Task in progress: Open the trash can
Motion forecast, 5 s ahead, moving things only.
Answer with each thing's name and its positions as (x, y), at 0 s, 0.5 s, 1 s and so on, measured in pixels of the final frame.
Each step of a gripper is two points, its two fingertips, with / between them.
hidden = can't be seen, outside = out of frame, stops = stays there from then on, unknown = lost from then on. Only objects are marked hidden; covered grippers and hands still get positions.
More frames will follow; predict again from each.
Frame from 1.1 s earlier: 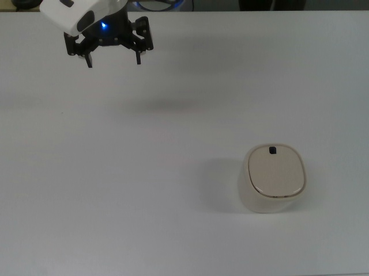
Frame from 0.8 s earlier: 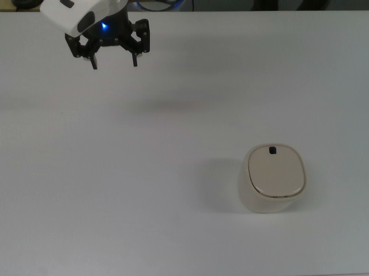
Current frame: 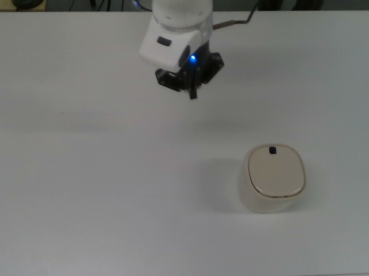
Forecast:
gripper: (192, 96)/(193, 96) (252, 142)/(252, 142) (272, 148)/(272, 148) (273, 150)/(273, 150) (265, 124)/(266, 124) (180, 72)/(199, 69) (114, 51)/(157, 50) (101, 48)/(146, 49) (97, 48)/(142, 50) stops

